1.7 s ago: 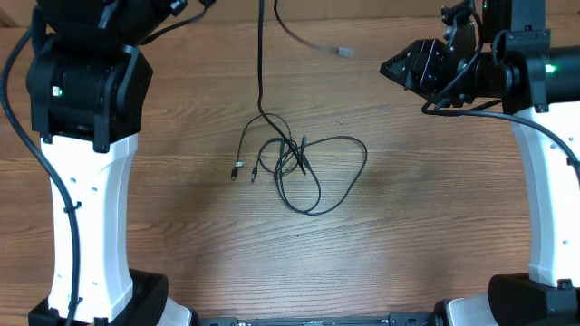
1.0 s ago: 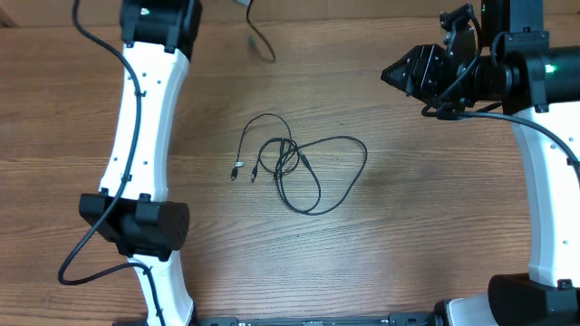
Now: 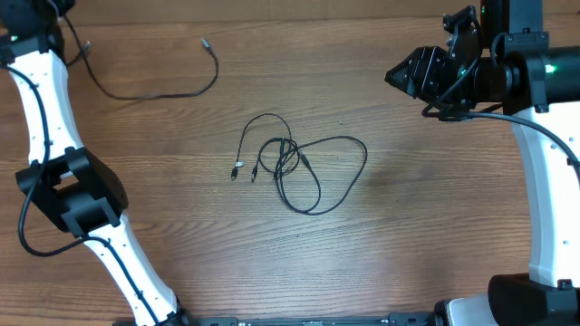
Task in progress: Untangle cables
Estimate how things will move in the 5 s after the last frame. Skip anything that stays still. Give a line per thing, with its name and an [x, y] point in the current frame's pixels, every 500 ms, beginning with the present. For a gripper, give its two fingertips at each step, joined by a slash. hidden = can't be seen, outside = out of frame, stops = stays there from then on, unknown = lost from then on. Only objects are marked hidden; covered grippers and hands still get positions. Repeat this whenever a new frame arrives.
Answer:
thick black cable: [131, 72] [126, 82] [125, 83] [129, 85] [115, 68] [117, 41] [182, 33] [184, 50] [134, 96] [121, 104] [120, 101]
robot's left gripper: outside [44, 45]/[68, 22] [37, 70]/[71, 42] [81, 89]/[85, 86] [75, 40]/[75, 39] outside outside outside [12, 77]/[28, 36] [35, 97]/[56, 70] [49, 150]/[71, 128]
robot's right gripper: [391, 81]/[413, 92] [389, 81]/[414, 93] [386, 96]/[410, 109] [385, 97]/[409, 109] [385, 97]/[409, 109] [384, 98]/[409, 110] [384, 99]/[409, 111] [385, 103]/[409, 115] stops

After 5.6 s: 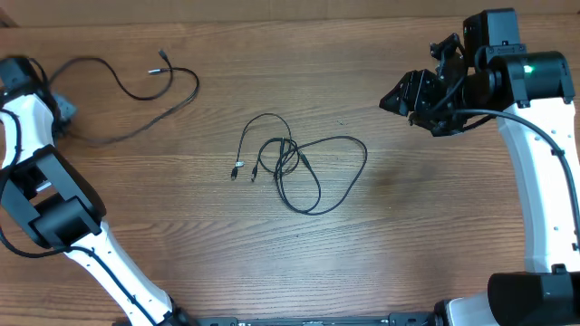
thick black cable: [118, 98] [108, 89] [98, 80] stops
thin black cable with white tag: [275, 158] [275, 158] [275, 158] [275, 158] [275, 158] [275, 157] [275, 154] [291, 131] [306, 109] [297, 101] [292, 114]
black USB cable: [311, 170] [311, 170] [311, 170] [311, 170] [311, 170] [311, 170] [311, 170] [319, 158] [328, 147] [306, 125] [296, 140]
robot's left gripper: [59, 129]/[59, 129] [9, 57]/[24, 38] [74, 70]/[91, 40] [217, 111]/[248, 90] [268, 134]/[305, 117] [271, 132]/[293, 119] [284, 116]/[284, 116] [319, 24]/[319, 24] [314, 43]/[315, 42] [299, 54]/[299, 54] [290, 60]/[290, 60]
robot's right gripper: [385, 107]/[410, 119] [385, 110]/[410, 123] [381, 107]/[415, 123] [382, 103]/[424, 122] [386, 105]/[428, 123] [386, 109]/[428, 128] [386, 110]/[428, 129] [363, 109]/[398, 119] [349, 89]/[368, 96] [307, 99]/[331, 110] [300, 94]/[326, 111]

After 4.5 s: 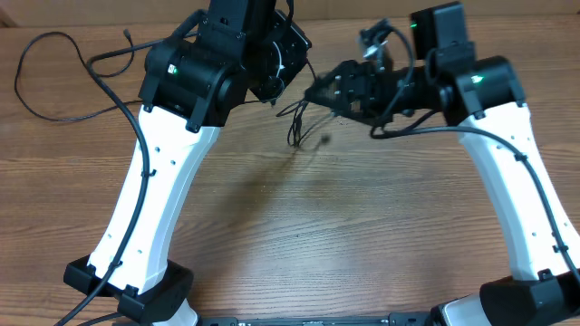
thin black cable with white tag: [297, 101] [292, 114] [290, 108] [290, 110] [317, 120] [370, 132] [382, 147] [382, 147] [382, 147] [381, 144] [375, 126]
black USB cable: [306, 125] [296, 140] [298, 134] [296, 136] [325, 150] [369, 165] [377, 174] [377, 174] [377, 174] [377, 171] [375, 149]
robot's left gripper: [299, 54]/[299, 54] [290, 60]/[290, 60] [283, 57]/[283, 56] [284, 58]/[284, 58] [264, 52]/[264, 52] [191, 63]/[192, 63] [188, 95]/[219, 52] [205, 97]/[252, 73] stops
robot's right gripper: [307, 99]/[331, 110] [300, 94]/[326, 111] [314, 96]/[325, 104] [309, 108]/[309, 109] [378, 115]/[378, 115] [426, 110]/[426, 110] [416, 126]/[435, 138] [411, 159]/[436, 172] [393, 159]/[408, 169] [396, 168]/[404, 174] [393, 126]/[393, 126]

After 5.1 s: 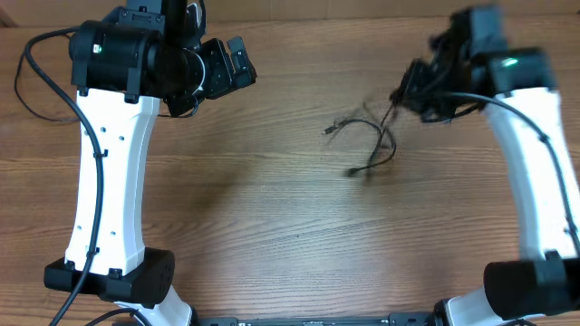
thin black cable with white tag: [373, 122] [371, 128] [370, 132] [370, 132] [370, 132] [370, 135] [370, 138] [371, 141] [358, 133] [343, 122] [317, 72]
black USB cable: [375, 145] [385, 149] [393, 152] [393, 152] [393, 152] [393, 155] [392, 158] [392, 160] [387, 155] [381, 149] [304, 131]
robot's right gripper: [396, 96]/[396, 96] [435, 36]/[435, 36] [413, 103]/[439, 114] [351, 144]/[388, 144] [339, 156]/[374, 151] [365, 163]/[390, 160] [372, 175]/[393, 173] [367, 182]/[390, 181] [364, 179]/[364, 179] [329, 87]/[329, 87] [329, 41]/[329, 41]

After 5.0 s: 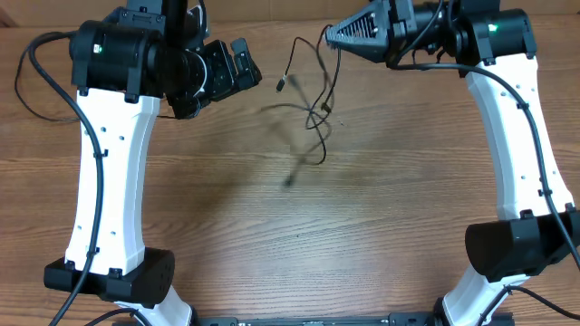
thin black cable with white tag: [317, 72] [325, 79] [328, 82] [334, 75] [346, 56] [345, 62] stops
black USB cable: [304, 131] [317, 141] [323, 146] [330, 138] [343, 120] [343, 117] [336, 124] [341, 122] [339, 122] [338, 123] [334, 124]
robot's left gripper: [212, 100]/[259, 77] [211, 105]/[252, 80] [261, 111]/[308, 106] [269, 118]/[308, 132] [292, 107]/[320, 125] [303, 79]/[329, 100] [303, 80]/[331, 103] [312, 67]/[335, 90] [323, 73]/[342, 94] [326, 77]/[340, 92] [325, 89]/[336, 101]
robot's right gripper: [329, 41]/[329, 41] [327, 40]/[327, 40] [327, 40]/[327, 40] [337, 29]/[337, 29] outside stops

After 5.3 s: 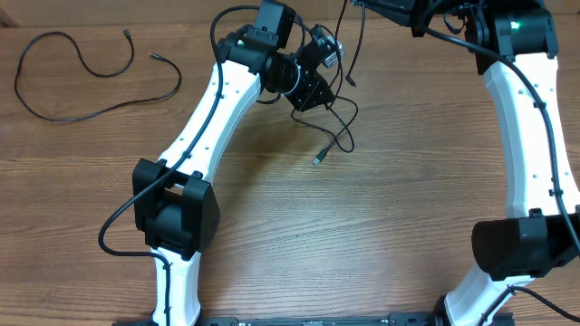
thin black cable with white tag: [341, 60] [344, 54] [348, 54] [357, 53] [362, 53] [362, 53] [361, 53] [362, 53] [350, 65] [338, 76] [331, 83]
black USB cable: [328, 126] [322, 125] [325, 129] [340, 123] [348, 120] [348, 120] [349, 120] [352, 120] [363, 118] [374, 115] [381, 113]
robot's left gripper: [328, 93]/[333, 98] [314, 93]/[321, 99] [307, 97]/[320, 105] [280, 97]/[293, 103] [317, 94]/[332, 110] [321, 96]/[334, 110] [327, 94]/[337, 105] [341, 102]/[341, 102] [340, 90]/[340, 90] [282, 18]/[282, 18] [181, 8]/[182, 8]
robot's right gripper: outside outside outside outside outside outside outside outside outside [441, 20]/[441, 20] [440, 71]/[440, 71]

